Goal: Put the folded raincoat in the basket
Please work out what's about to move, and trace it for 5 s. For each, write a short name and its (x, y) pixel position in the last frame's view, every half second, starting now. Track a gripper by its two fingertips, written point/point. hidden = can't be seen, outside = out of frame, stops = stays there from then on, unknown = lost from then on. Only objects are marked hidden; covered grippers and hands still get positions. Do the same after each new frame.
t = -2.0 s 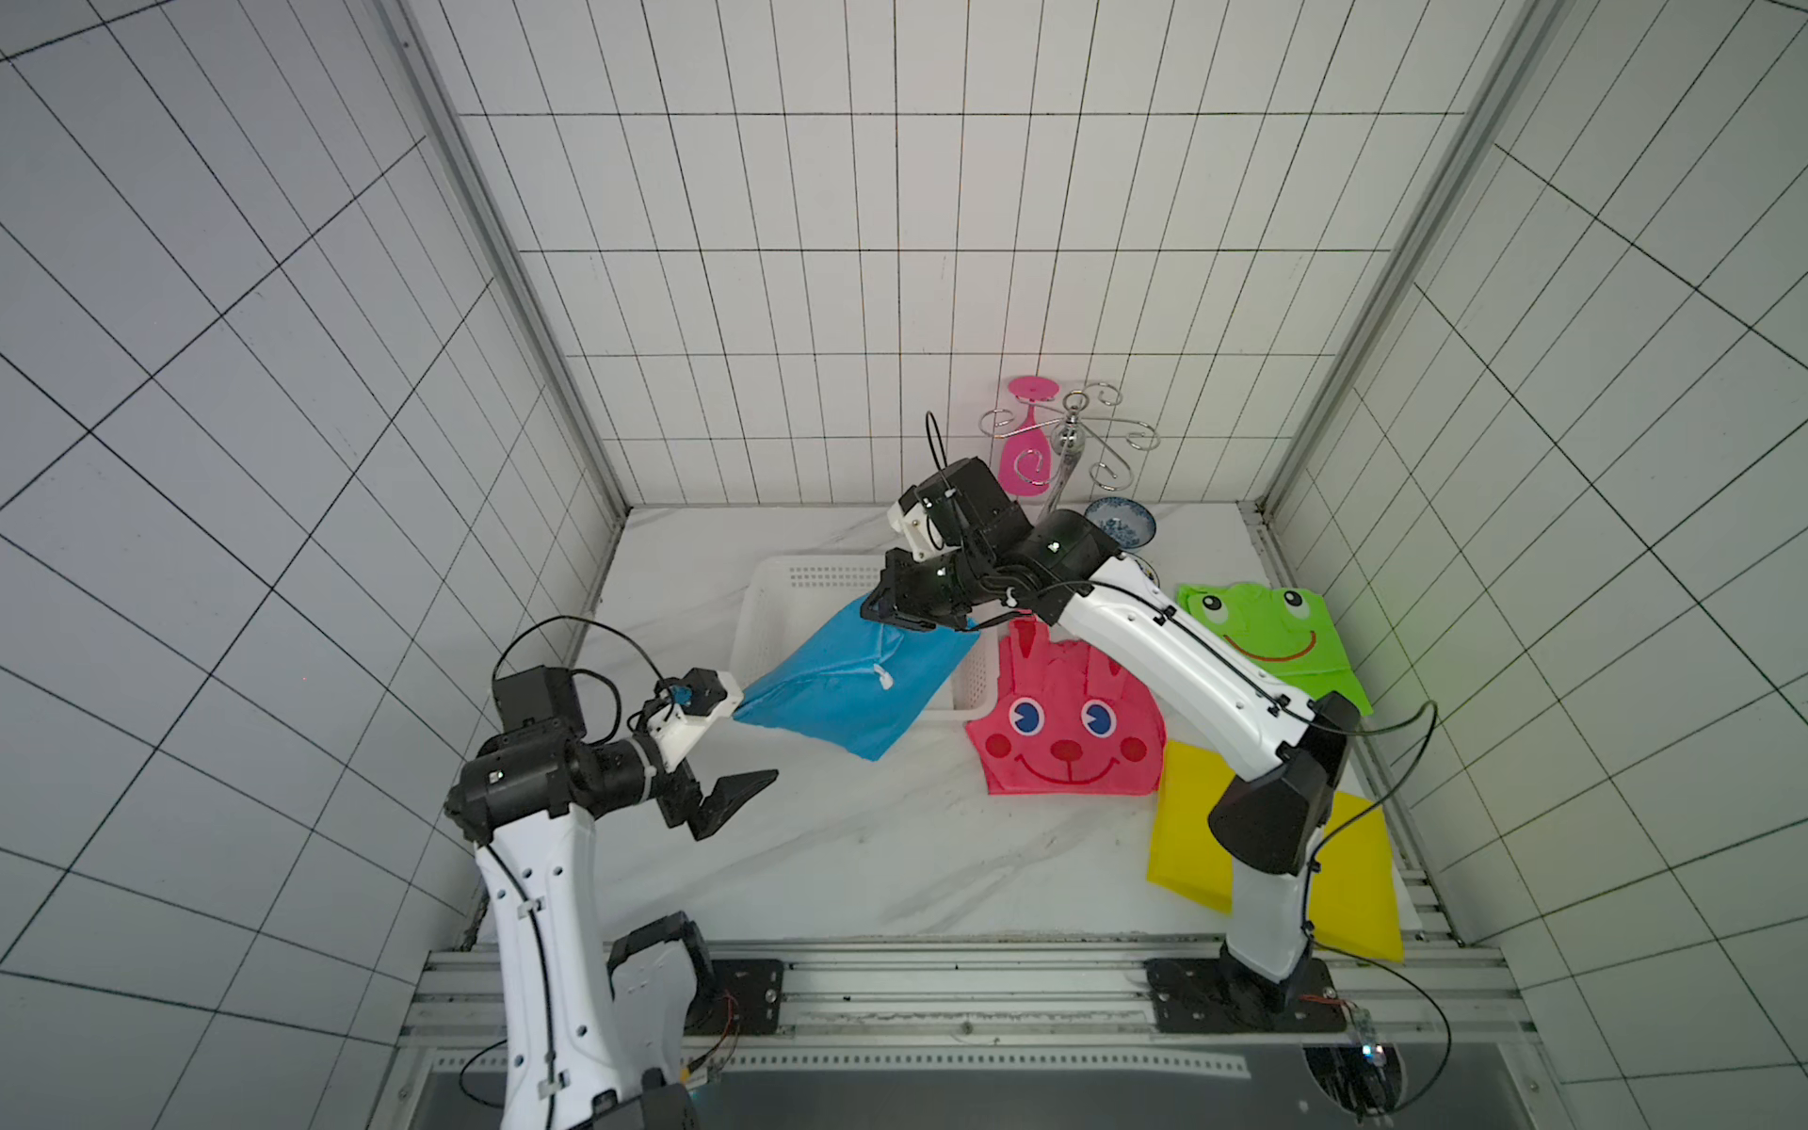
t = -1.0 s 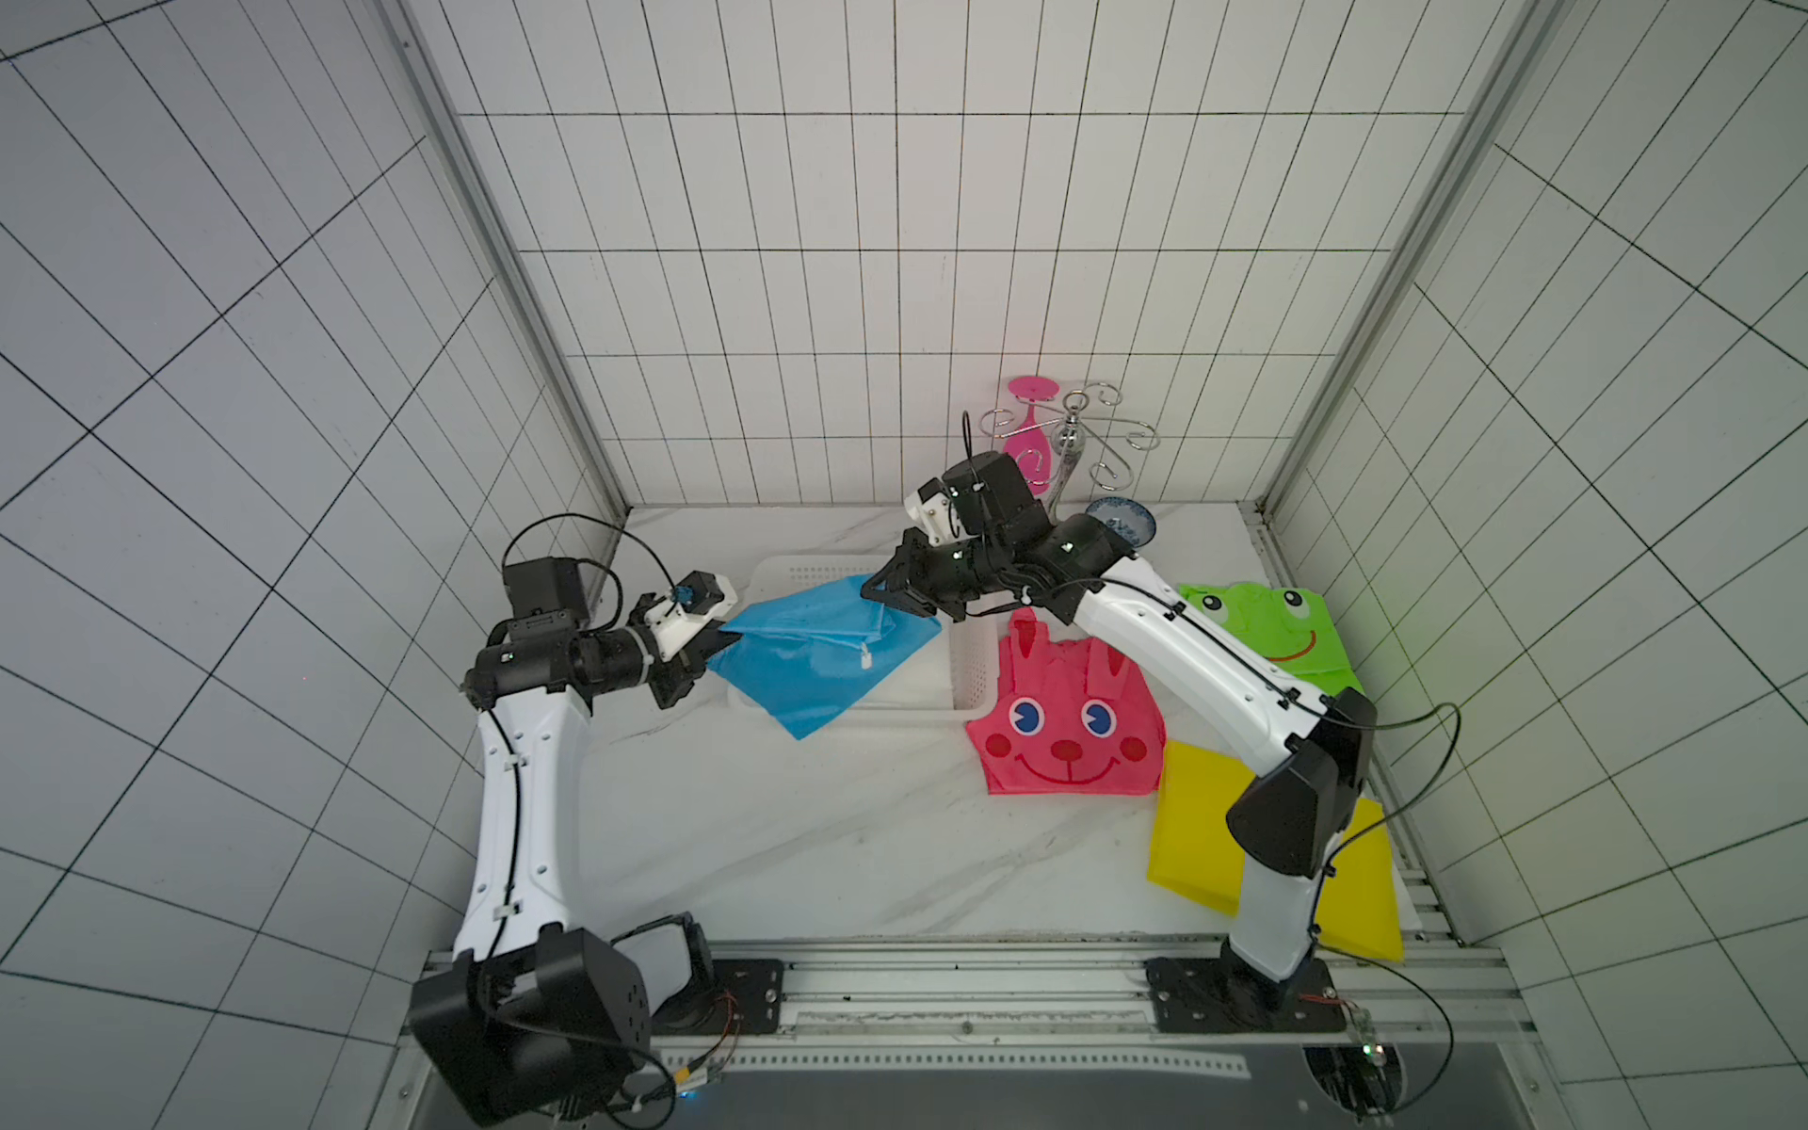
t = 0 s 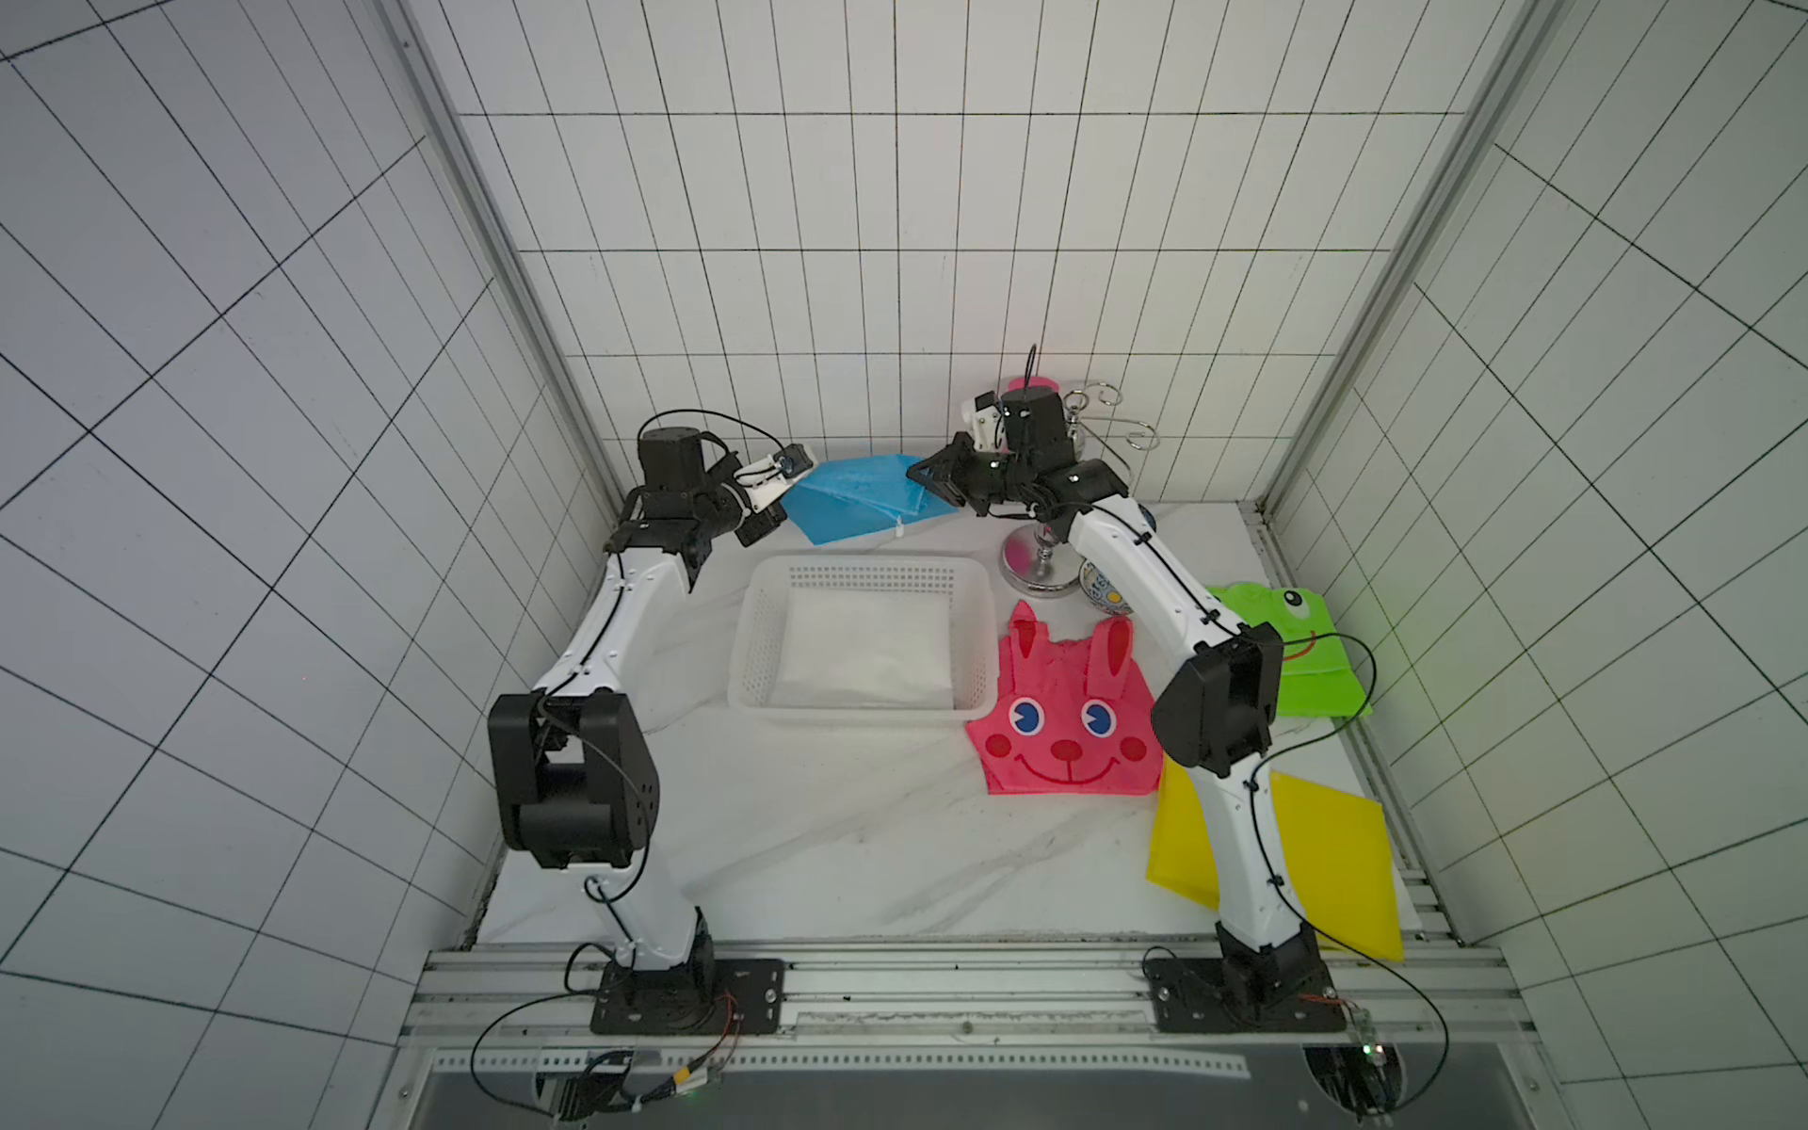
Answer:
blue folded raincoat: (864, 497) (868, 548) (866, 587) (862, 616) (884, 636) (867, 641) stops
robot's left gripper: (788, 478)/(789, 479) (795, 573)/(795, 574) (802, 622)/(803, 624) (798, 660)/(798, 662) (776, 657)/(785, 681) (758, 618)/(775, 638) (812, 634)/(829, 648) (841, 672)/(845, 674) (843, 705)/(844, 705) (832, 703)/(835, 704) (747, 678)/(774, 682)
robot's right gripper: (916, 468)/(917, 469) (921, 552)/(922, 553) (927, 601)/(928, 602) (924, 634)/(925, 635) (948, 657)/(949, 658) (924, 675)/(927, 677) (949, 671)/(968, 677) (935, 679)/(937, 679) (922, 714)/(923, 714) (926, 707)/(937, 706) (996, 647)/(1025, 645)

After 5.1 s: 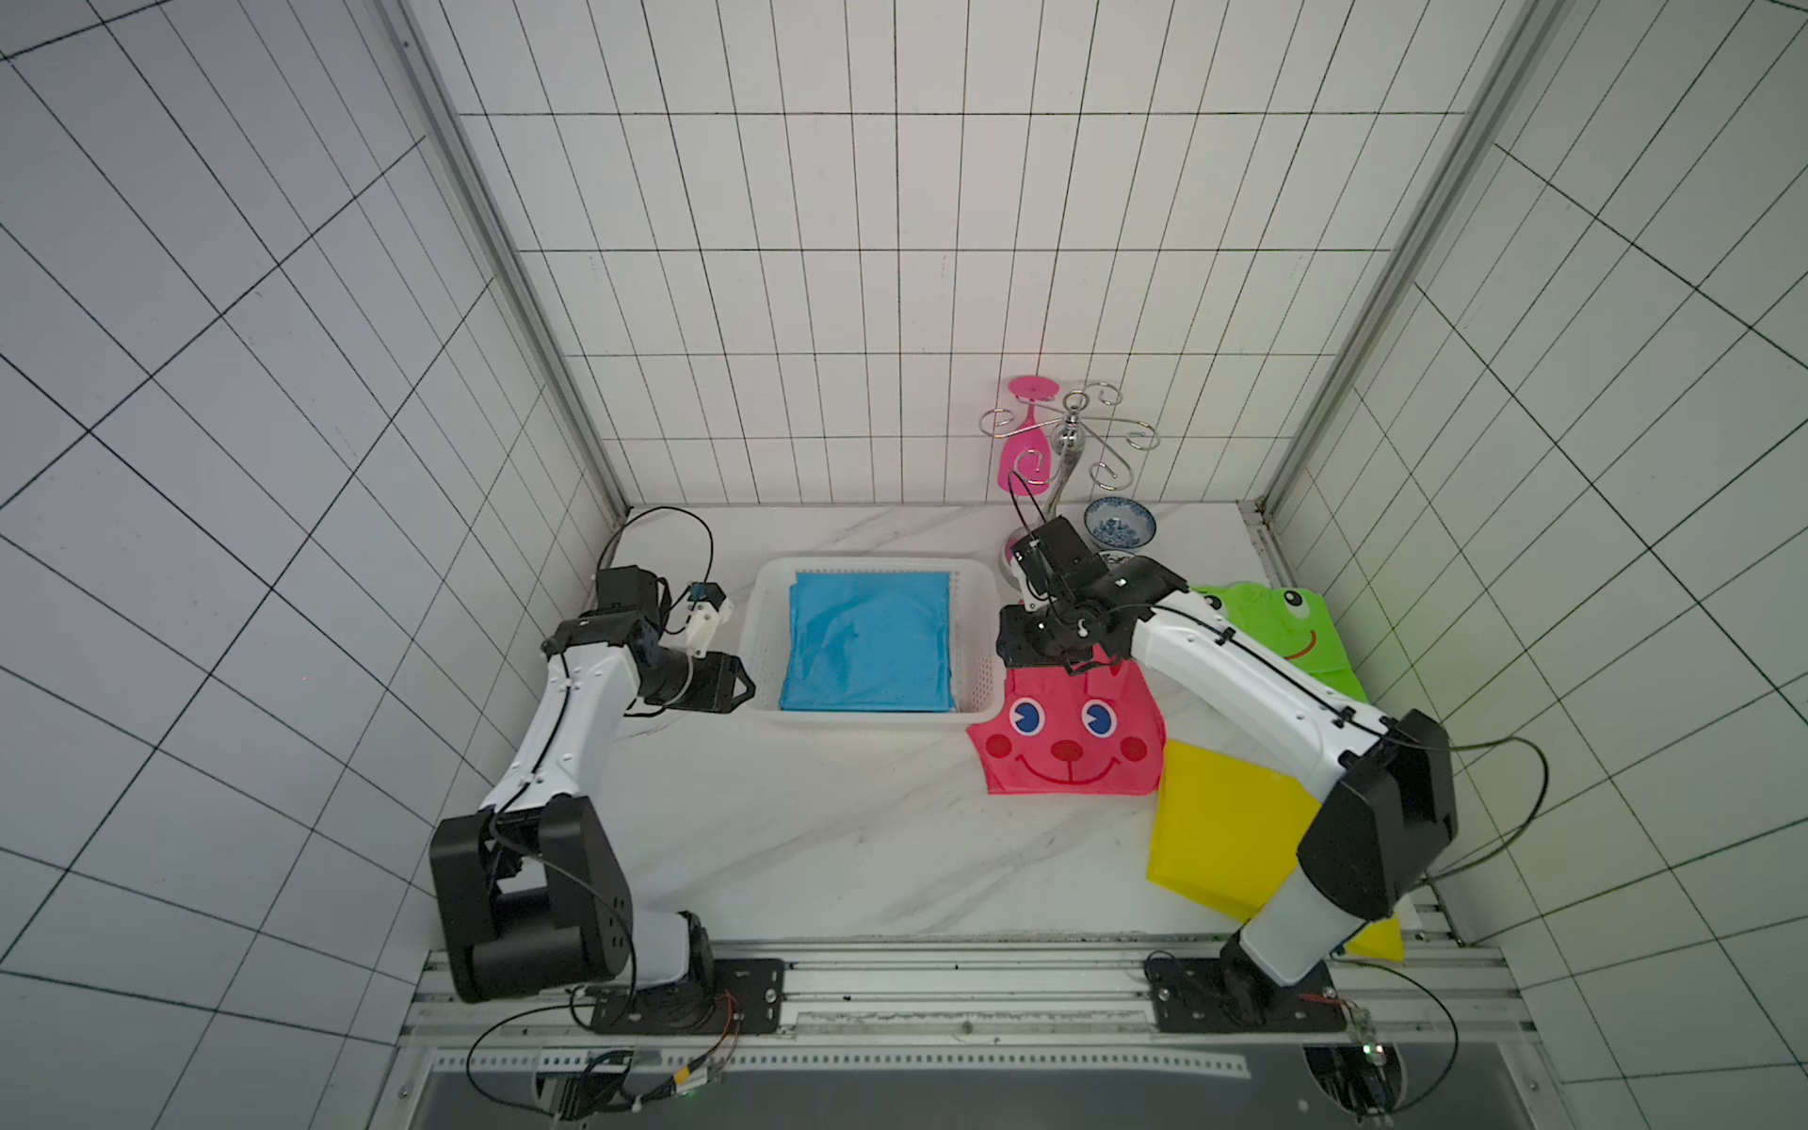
blue folded raincoat: (867, 641) (864, 645) (850, 665) (848, 670) (848, 670) (848, 670) (846, 665) (840, 645) (830, 603) stops
white plastic basket: (867, 638) (865, 642) (853, 663) (850, 667) (850, 667) (850, 667) (849, 663) (845, 645) (836, 603) stops
pink rabbit raincoat: (1065, 715) (1065, 715) (1065, 715) (1065, 715) (1065, 715) (1064, 714) (1061, 711) (1052, 713) (1015, 736) (983, 762) (985, 760)
robot's left gripper: (721, 690)/(754, 692) (698, 690)/(744, 697) (711, 694)/(755, 706) (724, 689)/(765, 713) (821, 695)/(850, 741) (821, 700)/(851, 738) (851, 718)/(878, 763) (828, 700)/(852, 732) (814, 659)/(840, 682) (845, 714)/(864, 769) (894, 793)/(889, 853)
robot's right gripper: (999, 649)/(1029, 648) (975, 652)/(998, 650) (964, 635)/(980, 630) (997, 623)/(1030, 617) (1072, 748)/(1107, 750) (1034, 750)/(1064, 755) (1030, 746)/(1059, 753) (1024, 749)/(1053, 756) (963, 776)/(984, 777) (961, 809)/(985, 809) (1015, 846)/(1043, 853)

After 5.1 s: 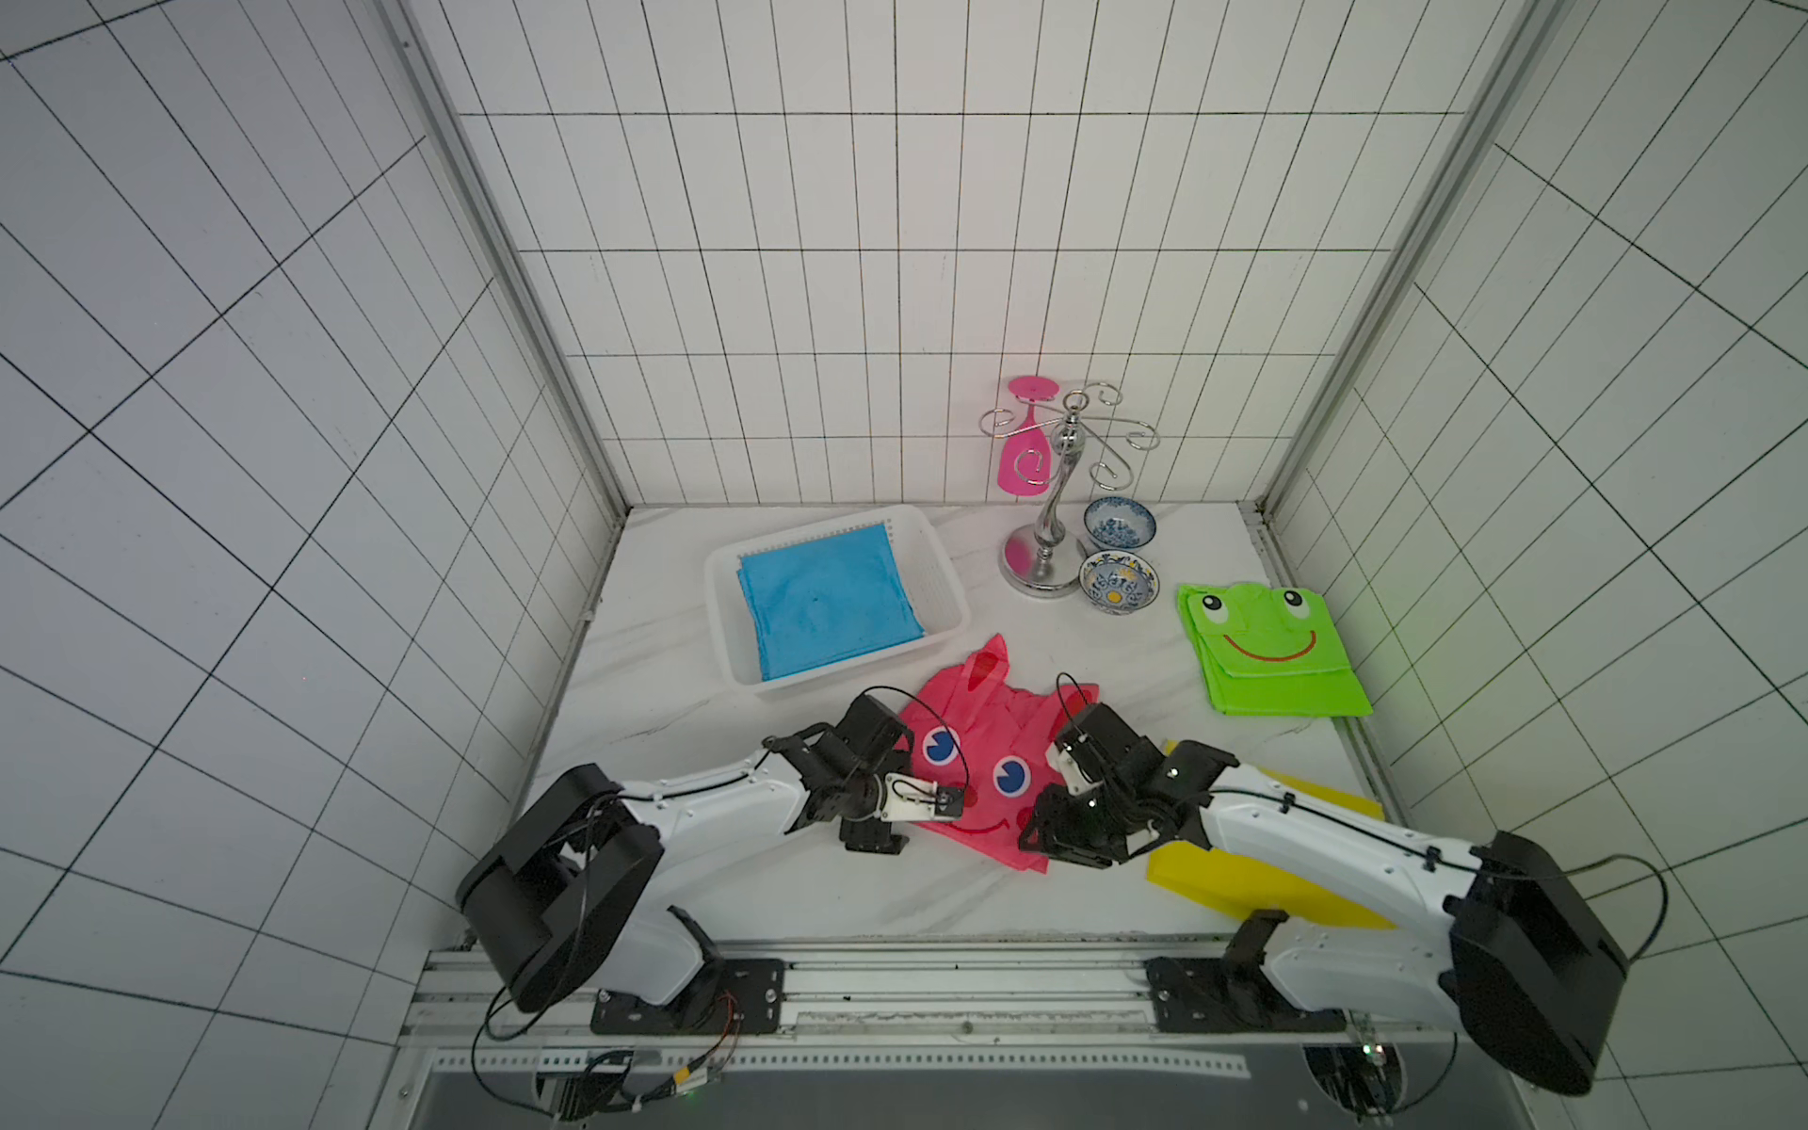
robot's left gripper: (907, 781)/(901, 838) (899, 807)/(899, 808) (890, 769)/(890, 770) (885, 795)/(889, 832) (865, 776)/(874, 820) (865, 789)/(867, 836) (857, 783)/(857, 830) (864, 786)/(862, 831) (874, 805)/(872, 833) (884, 799)/(883, 828) (891, 808)/(891, 809)
robot's right gripper: (1019, 848)/(1046, 856) (1024, 849)/(1054, 854) (1007, 842)/(1027, 812) (998, 860)/(1006, 817) (1044, 767)/(1076, 772) (1035, 803)/(1048, 809) (1052, 784)/(1053, 784) (1043, 782)/(1064, 789) (1041, 820)/(1063, 827) (1062, 806)/(1063, 806) (1056, 785)/(1057, 786)

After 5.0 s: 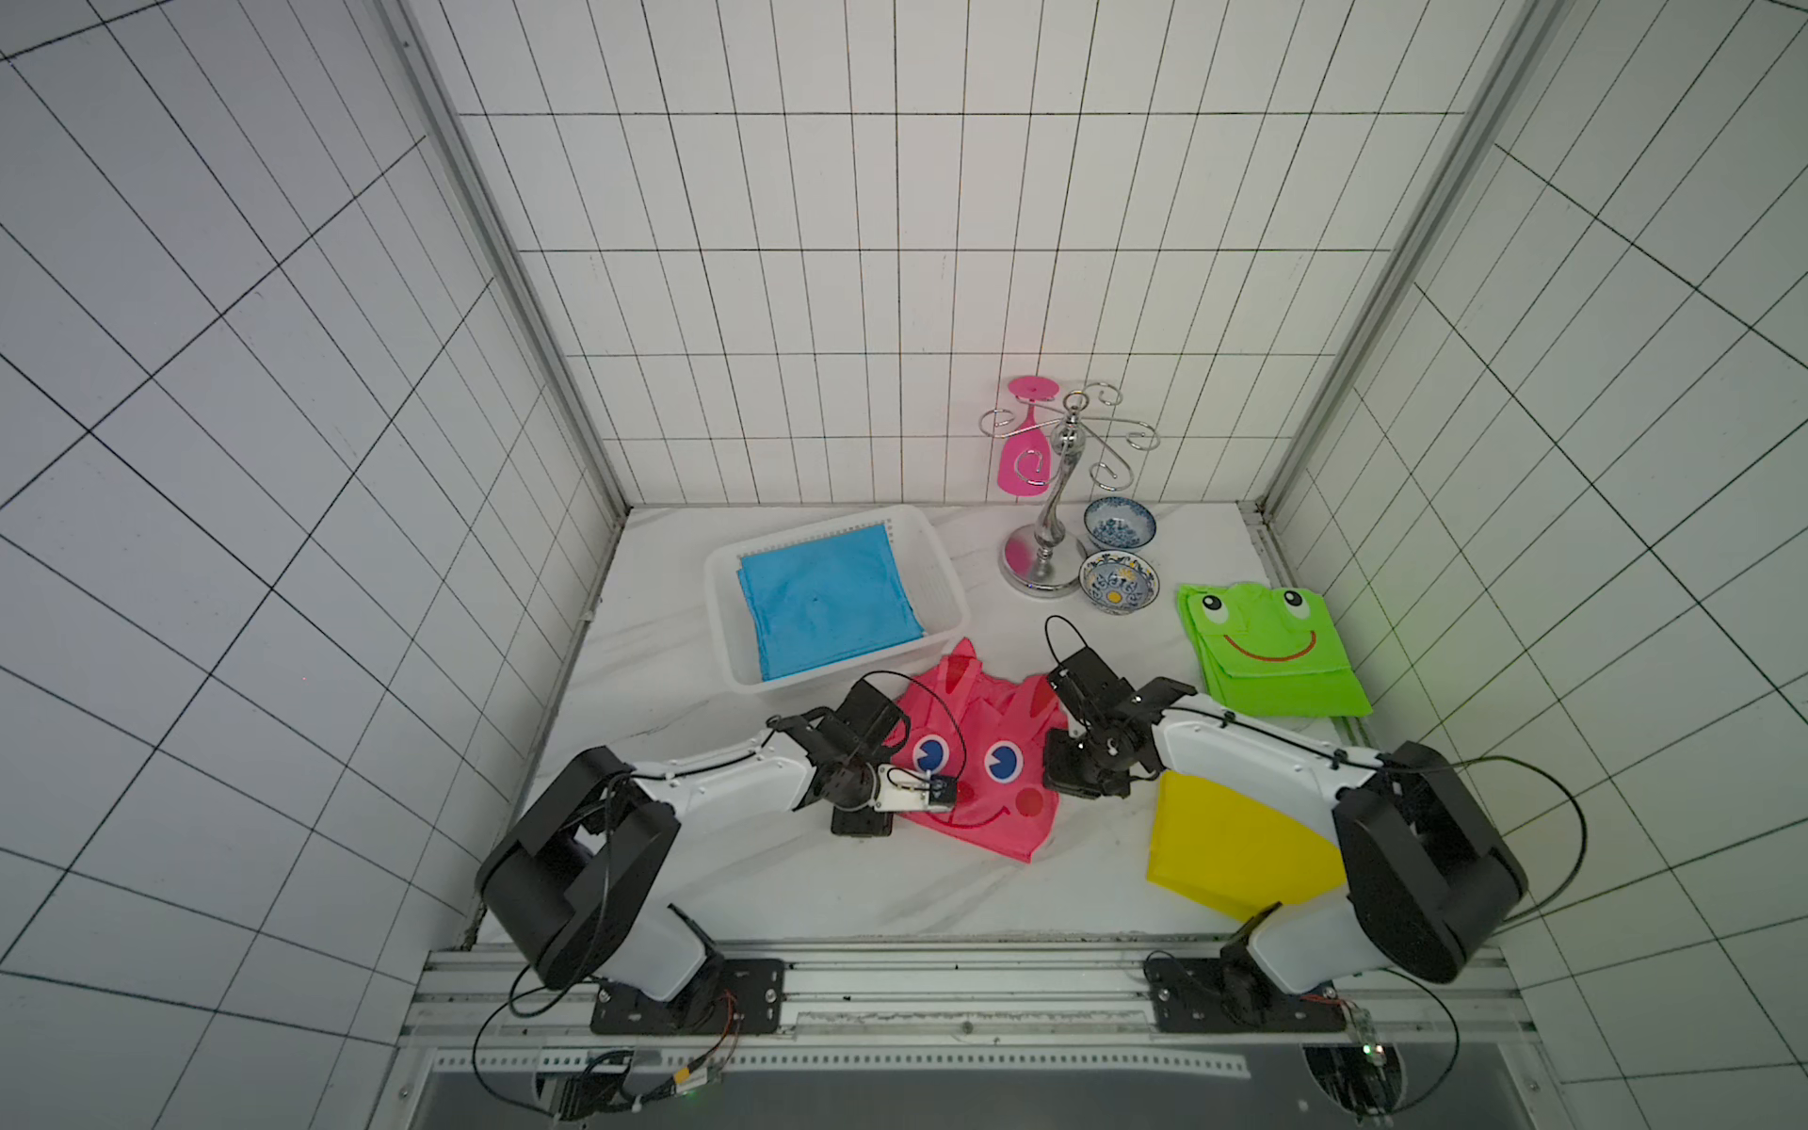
pink rabbit raincoat: (980, 749) (973, 739) (956, 722) (949, 716) (944, 721) (938, 733) (923, 755) (929, 744) (928, 731) (906, 690) (840, 564)
robot's left gripper: (891, 808)/(891, 809) (884, 792)/(884, 793) (889, 755)/(890, 756) (896, 758)/(896, 759) (899, 754)/(899, 755) (884, 740)/(891, 762) (877, 704)/(882, 781) (885, 684)/(893, 762) (879, 716)/(879, 717) (854, 659)/(854, 662) (798, 520)/(799, 522)
robot's right gripper: (1056, 785)/(1057, 786) (1051, 748)/(1073, 743) (1006, 815)/(1016, 776) (998, 772)/(1006, 737) (989, 767)/(992, 748) (991, 752)/(992, 750) (982, 722)/(983, 720) (978, 703)/(979, 701) (971, 715)/(973, 714) (969, 679)/(969, 676) (914, 517)/(915, 514)

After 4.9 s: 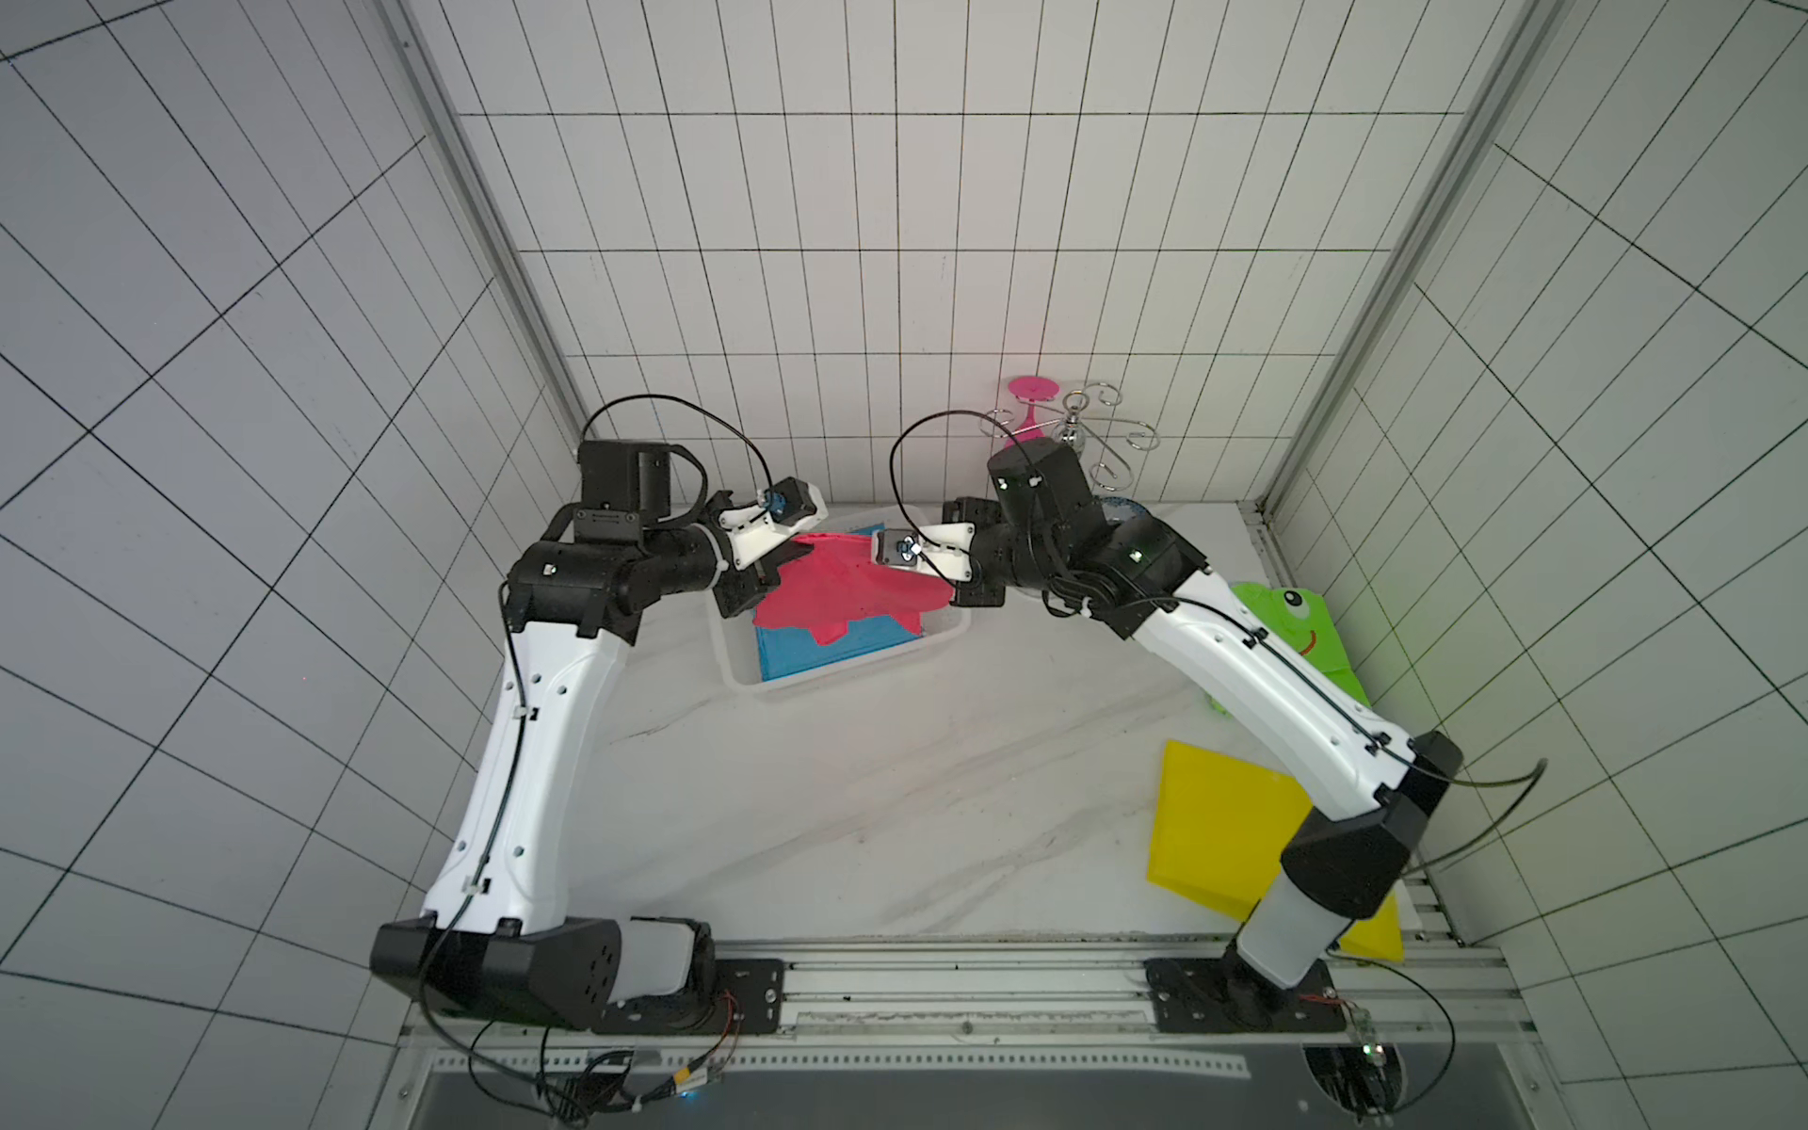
pink rabbit raincoat: (848, 585) (806, 486) (814, 529) (831, 545) (834, 567) (835, 590) stops
robot's left gripper: (804, 543)/(805, 545) (761, 438)/(762, 439) (776, 551)/(777, 553) (790, 587)/(791, 589) (763, 597)/(778, 633) (717, 571)/(746, 606) (740, 574)/(771, 602) (786, 607)/(809, 626) (791, 620)/(814, 629) (801, 634)/(824, 646) (788, 644)/(810, 657)
robot's right gripper: (921, 547)/(921, 544) (865, 426)/(865, 424) (865, 543)/(865, 541) (882, 576)/(882, 574) (889, 598)/(888, 595) (896, 618)/(891, 599) (879, 613)/(879, 611) (884, 634)/(878, 613) (904, 642)/(899, 618) (890, 591)/(891, 590) (897, 654)/(897, 653)

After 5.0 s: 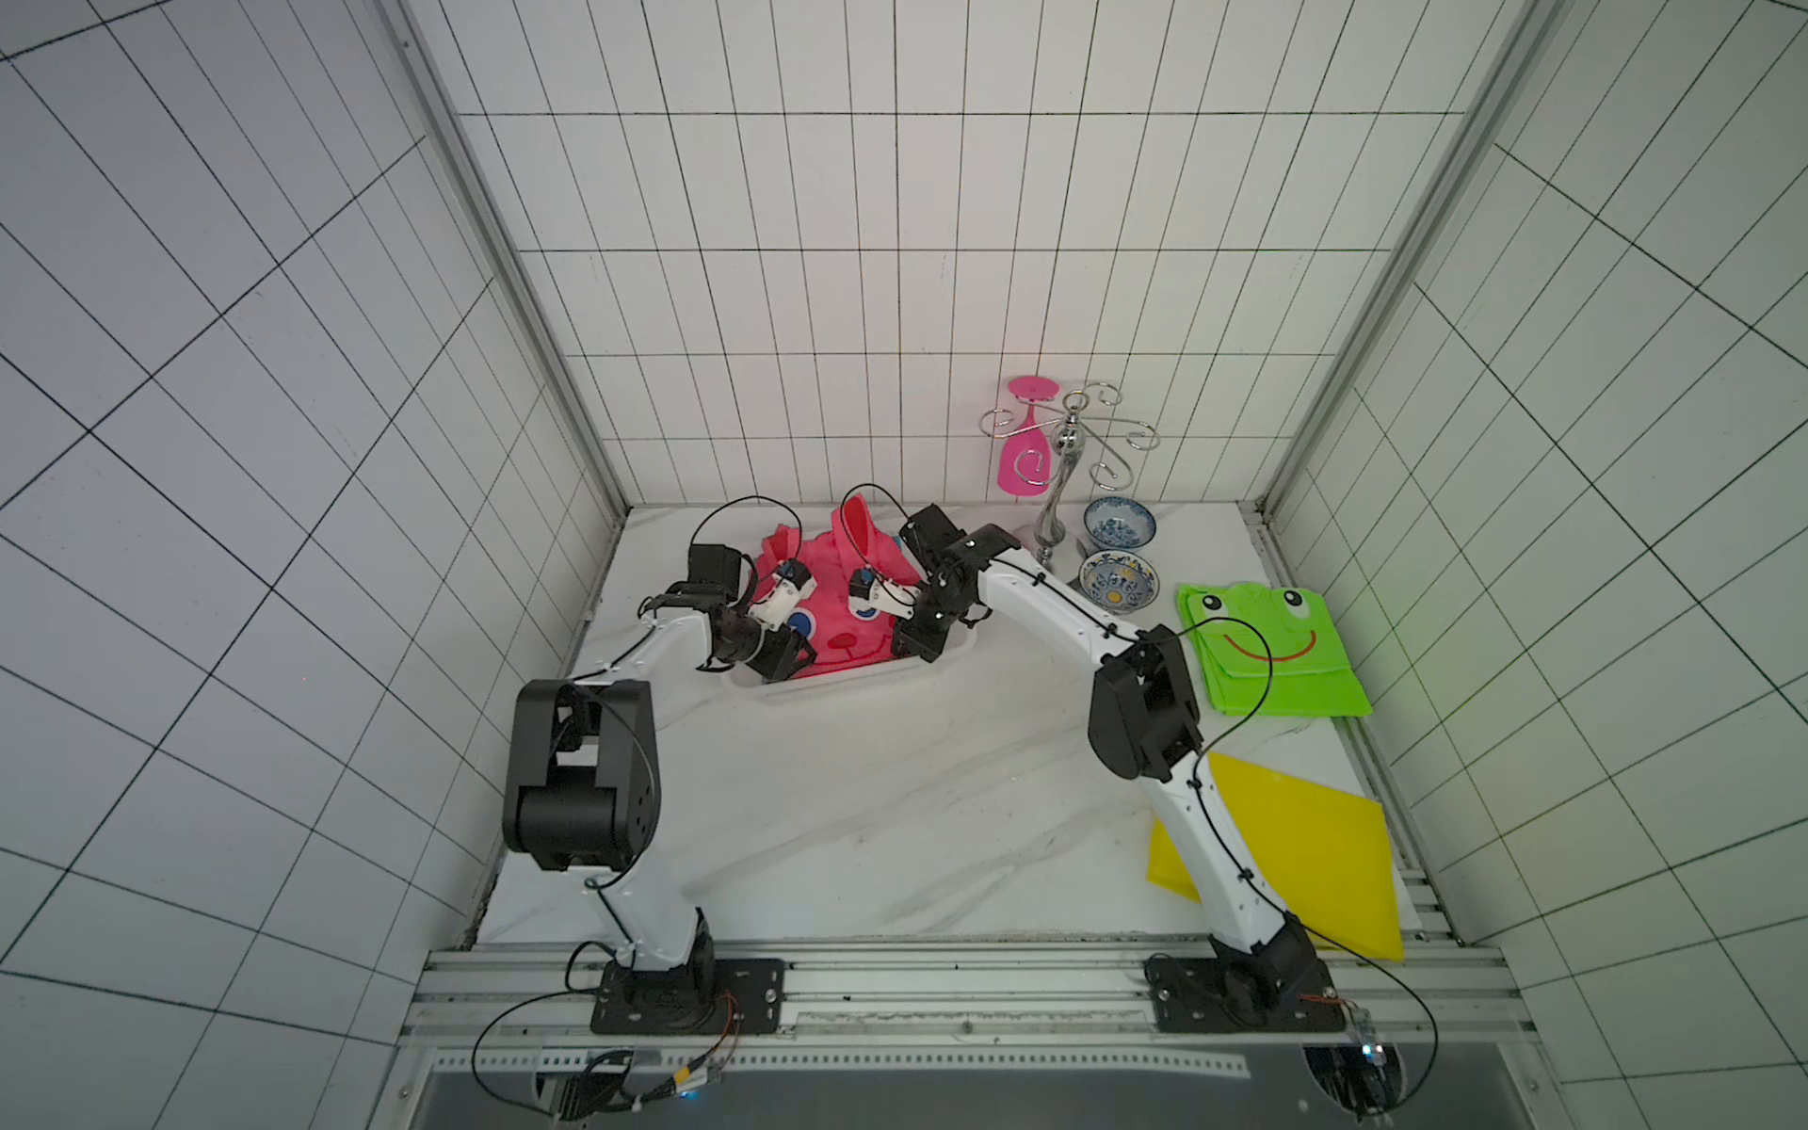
yellow folded raincoat: (1274, 847) (1274, 847) (1274, 847) (1274, 847) (1241, 839) (1074, 797) (1003, 785) (1003, 783) (1001, 783) stops
robot's left gripper: (790, 644)/(813, 658) (784, 657)/(805, 669) (771, 698)/(799, 723) (765, 752)/(796, 783) (764, 746)/(795, 777) (765, 746)/(796, 778) (769, 749)/(799, 782) (833, 777)/(839, 838) (886, 798)/(865, 862) (909, 813)/(880, 866) (916, 816)/(889, 859)
robot's right gripper: (896, 650)/(896, 650) (894, 677)/(897, 669) (977, 643)/(1040, 613) (1139, 743)/(1214, 773) (1111, 800)/(1174, 835) (932, 784)/(991, 788) (897, 757)/(953, 758) (1095, 787)/(1147, 810) (1097, 819)/(1139, 839) (1084, 816)/(1107, 827) (1081, 812)/(1084, 814)

